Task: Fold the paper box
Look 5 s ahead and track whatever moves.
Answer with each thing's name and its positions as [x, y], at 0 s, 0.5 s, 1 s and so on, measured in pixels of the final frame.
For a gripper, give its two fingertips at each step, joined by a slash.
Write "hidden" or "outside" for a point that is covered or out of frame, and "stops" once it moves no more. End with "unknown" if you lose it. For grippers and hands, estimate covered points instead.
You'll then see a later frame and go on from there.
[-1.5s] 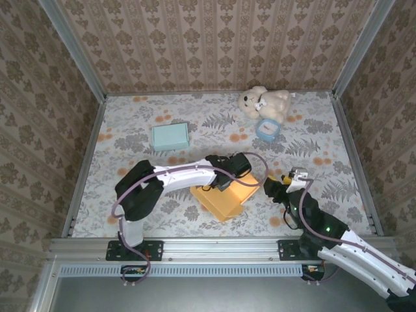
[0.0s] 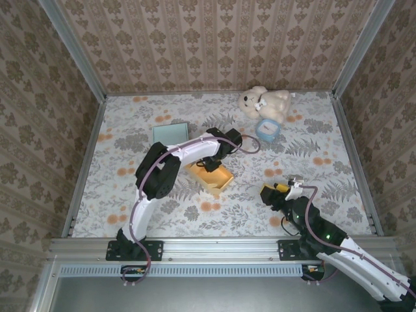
robot's left gripper: [200, 158]/[205, 166] [194, 139]/[203, 145] [173, 166]/[186, 160] [183, 171]/[192, 166] [183, 169]/[183, 169] [198, 151]/[198, 151] [203, 156]/[203, 157] [181, 143]/[191, 147] [176, 192]/[185, 192] [186, 195]/[194, 195] [185, 197]/[194, 196]
robot's right gripper: [263, 185]/[274, 185] [260, 186]/[272, 186] [255, 188]/[267, 187] [252, 188]/[264, 186] [251, 187]/[263, 186] [242, 176]/[256, 173] [236, 174]/[247, 171] [235, 177]/[244, 175] [231, 179]/[238, 177] [231, 181]/[236, 180] [232, 183]/[236, 182]

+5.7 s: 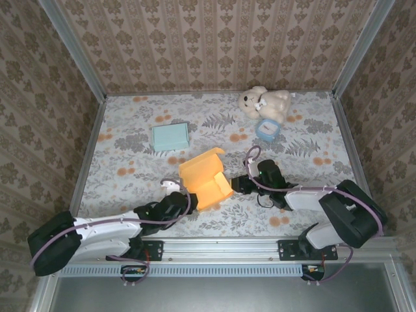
orange paper box: [205, 179] [204, 178] [202, 176] [202, 176] [202, 175] [204, 176] [207, 178] [211, 180] stops
robot's right gripper: [230, 181]/[235, 180] [223, 183]/[226, 181] [223, 180]/[224, 179] [221, 182]/[224, 180] [222, 180]/[224, 178] [224, 180]/[227, 178] [224, 182]/[227, 180] [224, 191]/[232, 185] [229, 188]/[239, 183] [230, 192]/[237, 189] [227, 193]/[234, 191]

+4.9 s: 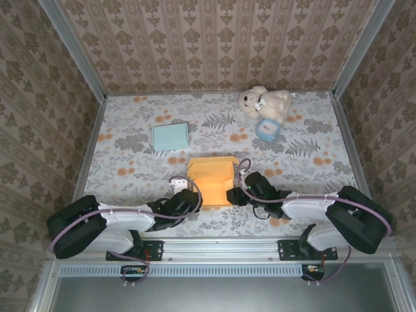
robot's left gripper: [193, 196]/[199, 195] [194, 195]/[199, 194] [194, 194]/[199, 194] [196, 195]/[201, 194] [195, 195]/[200, 195] [196, 195]/[201, 195] [193, 192]/[200, 191] [167, 177]/[174, 175] [167, 177]/[173, 175] [170, 177]/[176, 175] [173, 178]/[179, 177]
robot's right gripper: [227, 193]/[234, 191] [226, 190]/[232, 188] [230, 186]/[232, 185] [233, 186]/[237, 184] [230, 191]/[237, 187] [225, 190]/[236, 185] [242, 181]/[255, 177] [253, 172]/[266, 169] [241, 170]/[250, 167] [233, 174]/[241, 171] [231, 170]/[235, 168]

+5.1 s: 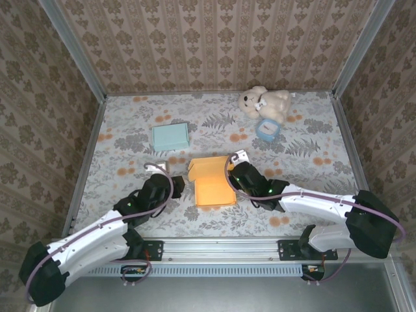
orange paper box: [214, 181] [215, 181] [214, 181] [215, 178] [216, 179] [218, 172] [219, 162] [219, 157] [220, 164] [223, 171] [224, 173]
robot's left gripper: [175, 179]/[181, 178] [189, 172]/[196, 174] [191, 170]/[197, 171] [181, 167]/[190, 168] [189, 170]/[196, 172] [194, 169]/[196, 169] [198, 153]/[199, 153] [199, 149]/[200, 149] [201, 157]/[202, 157] [203, 165]/[204, 165] [204, 170]/[205, 170]
robot's right gripper: [232, 169]/[235, 168] [234, 167]/[236, 167] [233, 168]/[235, 168] [235, 166]/[237, 166] [235, 166]/[237, 166] [235, 164]/[237, 163] [236, 149]/[237, 149] [235, 147]/[237, 146] [237, 153]/[239, 153] [240, 163]/[241, 163] [241, 173]/[244, 172]

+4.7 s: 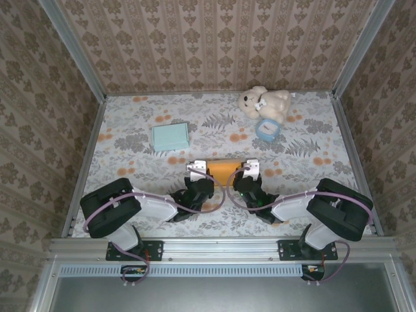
orange paper box: [224, 172] [224, 174] [223, 174] [223, 174] [223, 174] [223, 175] [222, 181] [220, 191] [217, 193] [218, 188] [219, 185]
robot's left gripper: [204, 168]/[204, 168] [203, 171]/[204, 171] [202, 171]/[202, 171] [203, 171]/[203, 171] [204, 172]/[205, 172] [201, 180]/[208, 181] [182, 183]/[189, 184] [174, 187]/[181, 187] [188, 193]/[197, 194] [193, 189]/[202, 188] [194, 183]/[201, 183]
robot's right gripper: [240, 167]/[243, 167] [242, 176]/[247, 176] [254, 177]/[264, 177] [246, 151]/[262, 150] [225, 157]/[240, 154] [226, 160]/[240, 157] [227, 163]/[241, 160] [226, 178]/[240, 174] [222, 175]/[236, 173] [224, 174]/[238, 173] [228, 178]/[243, 176]

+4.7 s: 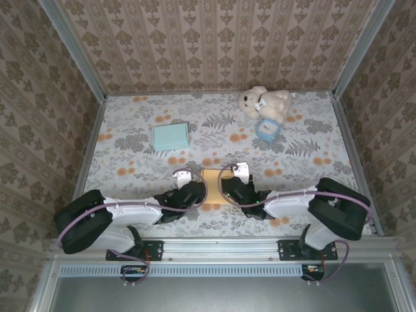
orange paper box: [219, 187] [219, 184] [218, 181] [218, 179] [217, 180] [214, 181] [213, 181] [213, 180] [213, 179] stops
robot's left gripper: [192, 186]/[200, 185] [195, 182]/[202, 181] [193, 180]/[203, 179] [195, 186]/[210, 181] [191, 193]/[207, 186] [192, 196]/[207, 188] [195, 199]/[210, 191] [199, 201]/[213, 193] [198, 199]/[212, 191] [192, 189]/[207, 184] [191, 187]/[205, 184]
robot's right gripper: [226, 178]/[241, 176] [233, 181]/[247, 179] [232, 179]/[245, 178] [231, 180]/[244, 179] [229, 181]/[242, 180] [226, 182]/[239, 182] [224, 182]/[236, 182] [223, 181]/[235, 181] [223, 183]/[235, 183] [219, 189]/[232, 189] [225, 189]/[239, 187]

